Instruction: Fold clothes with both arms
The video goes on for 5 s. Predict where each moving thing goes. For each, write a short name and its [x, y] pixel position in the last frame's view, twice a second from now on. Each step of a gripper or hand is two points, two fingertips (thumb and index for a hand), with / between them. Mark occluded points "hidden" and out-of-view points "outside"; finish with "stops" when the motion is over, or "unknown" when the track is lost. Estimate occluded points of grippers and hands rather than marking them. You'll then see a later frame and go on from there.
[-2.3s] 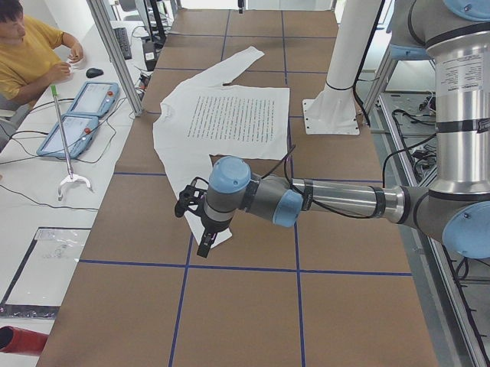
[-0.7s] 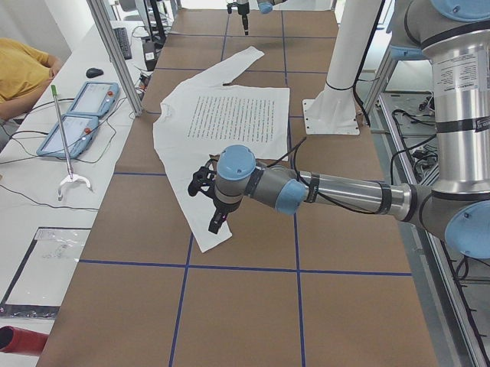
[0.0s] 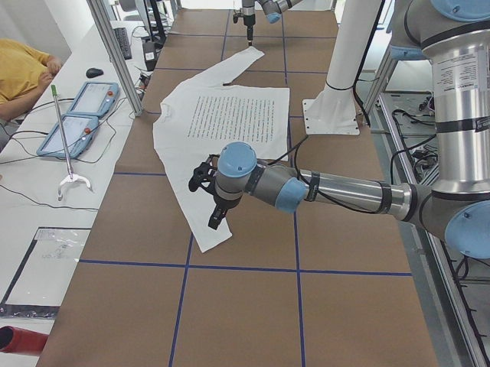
robot's left gripper: [216, 224]/[229, 201] [215, 223]/[229, 200] [215, 222]/[229, 200] [215, 222]/[229, 199] [215, 221]/[229, 198] [215, 221]/[229, 198] [215, 218]/[229, 196] [215, 215]/[229, 193] stops
robot's right gripper: [252, 46]/[252, 41] [252, 47]/[254, 42] [252, 48]/[254, 45] [252, 49]/[254, 46] [252, 49]/[254, 47] [253, 49]/[253, 48] [252, 48]/[252, 48] [242, 49]/[242, 49] [217, 62]/[217, 62] [199, 80]/[199, 80] [208, 115]/[208, 115]

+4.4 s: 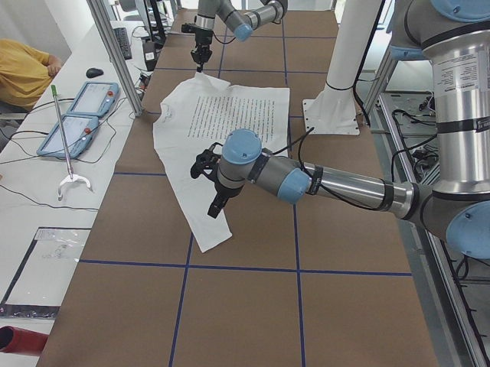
robot's left gripper: [215, 213]/[229, 191] [215, 213]/[229, 191] [215, 213]/[229, 191] [214, 212]/[229, 191] [214, 212]/[229, 191] [214, 212]/[228, 190] [211, 223]/[224, 200] [203, 229]/[211, 207] [203, 243]/[209, 222] [205, 249]/[210, 230] [207, 251]/[211, 234]
robot's right gripper: [200, 74]/[201, 74] [206, 110]/[206, 110] [211, 123]/[211, 123] [209, 126]/[209, 126] [202, 127]/[202, 127] [194, 128]/[199, 126] [190, 115]/[201, 115] [203, 87]/[214, 87] [213, 71]/[222, 70] stops

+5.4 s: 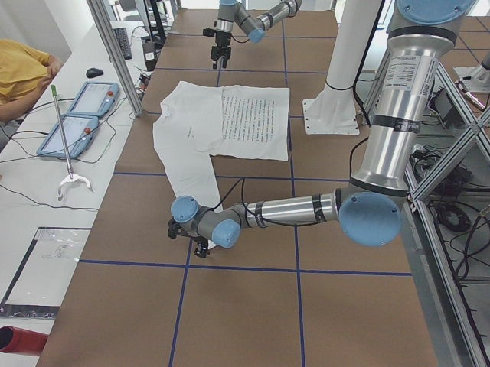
white long-sleeve printed shirt: [211, 131] [211, 131] [211, 131] [213, 130] [215, 128] [217, 126] [219, 123] stops
robot's left gripper: [208, 252]/[213, 235] [209, 253]/[213, 237] [210, 251]/[213, 241] [206, 227]/[206, 227] [205, 166]/[205, 166] [223, 101]/[223, 100] [224, 73]/[224, 73] [231, 75]/[231, 75] [232, 78]/[233, 75] [233, 82]/[233, 67] [230, 95]/[231, 80]
robot's right gripper: [216, 70]/[225, 69] [216, 70]/[225, 69] [216, 69]/[225, 69] [217, 69]/[225, 68] [219, 64]/[227, 63] [223, 58]/[230, 56] [227, 48]/[232, 45] [228, 44]/[232, 41] [228, 43]/[232, 41] [228, 44]/[232, 42] [235, 58]/[242, 56]

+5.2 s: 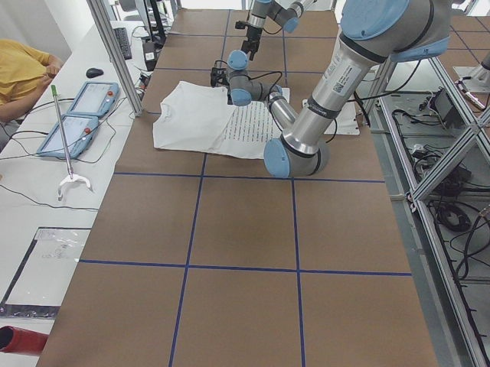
hand on the left: [47, 75]/[52, 77] [48, 76]/[52, 78] [48, 76]/[52, 78] [48, 77]/[52, 78] [48, 77]/[52, 79] [48, 77]/[52, 78] [41, 71]/[45, 72] [17, 53]/[22, 54] [9, 53]/[13, 56] [6, 54]/[10, 57] outside
hand on the right: [47, 70]/[49, 75] [47, 70]/[49, 76] [47, 71]/[50, 76] [47, 71]/[50, 77] [47, 71]/[50, 77] [47, 71]/[50, 77] [40, 66]/[42, 69] [21, 51]/[19, 46] [13, 47]/[9, 41] [10, 42]/[5, 36] [10, 36]/[5, 30]
robot's left gripper: [230, 102]/[231, 88] [233, 117]/[235, 102] [234, 121]/[237, 105] [234, 120]/[237, 105] [234, 120]/[237, 105] [234, 121]/[237, 106] [239, 125]/[240, 109] [269, 145]/[267, 130] [289, 159]/[284, 146] [289, 161]/[285, 150] [288, 160]/[285, 153]
robot's right gripper: [243, 62]/[251, 61] [271, 77]/[280, 73] [290, 89]/[299, 84] [288, 90]/[296, 86] [285, 91]/[293, 87] [288, 90]/[289, 90] stops

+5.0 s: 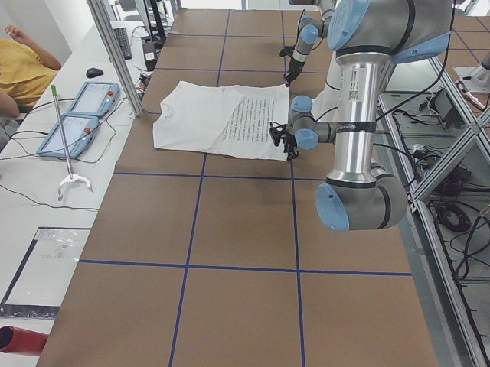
white long-sleeve printed shirt: [220, 120] [220, 120] [221, 119] [224, 117] [233, 114] [226, 114] [219, 115] [211, 114] [206, 113] stops
hand on the right: [10, 35]/[5, 29] [10, 50]/[5, 46] [11, 58]/[6, 56] [12, 52]/[8, 49] [5, 47]/[0, 44] stops
robot's left gripper: [288, 160]/[285, 153] [288, 161]/[286, 156] [288, 156]/[288, 156] [294, 142]/[294, 142] [305, 130]/[305, 130] [286, 118]/[286, 118] [240, 116]/[240, 116] [195, 124]/[195, 123] [175, 134]/[175, 134] [172, 141]/[172, 141] [170, 141]/[170, 141]
robot's right gripper: [288, 87]/[288, 87] [287, 86]/[288, 86] [287, 86]/[287, 86] [292, 82]/[292, 82] [298, 72]/[298, 72] [282, 65]/[282, 65] [246, 65]/[246, 65] [213, 66]/[213, 66] [197, 74]/[198, 74] stops

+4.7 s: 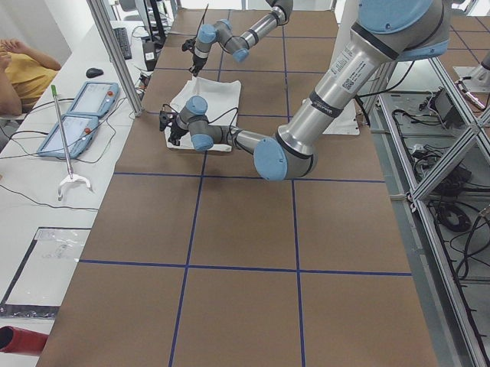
white long-sleeve printed shirt: [204, 115] [204, 115] [204, 115] [204, 115] [204, 115] [204, 115] [204, 115] [207, 113] [213, 110] [222, 107] [242, 101]
hand on the left: [6, 52]/[10, 55] [7, 51]/[11, 53] [8, 51]/[12, 53] [10, 52]/[14, 55] [12, 53]/[17, 56] [14, 55]/[20, 58] stops
hand on the right: [5, 49]/[0, 45] [7, 48]/[1, 45] [9, 48]/[2, 43] [10, 48]/[4, 41] [12, 48]/[6, 38] [13, 46]/[8, 37] [15, 44]/[10, 35] [15, 41]/[11, 32] [14, 38]/[9, 28] stops
robot's left gripper: [171, 141]/[171, 141] [170, 142]/[170, 140] [169, 146]/[169, 138] [169, 139]/[170, 130] [170, 137]/[171, 127] [170, 138]/[171, 127] [170, 140]/[171, 129] [170, 141]/[171, 130] [170, 141]/[171, 130] [178, 130]/[179, 119] [210, 126]/[210, 110]
robot's right gripper: [196, 77]/[196, 76] [194, 78]/[196, 76] [192, 76]/[196, 73] [212, 76]/[218, 73] [228, 79]/[236, 77] [230, 81]/[238, 78] [234, 83]/[243, 80] [237, 84]/[242, 82] [243, 82]/[243, 82] [268, 77]/[268, 77] [303, 78]/[303, 78]

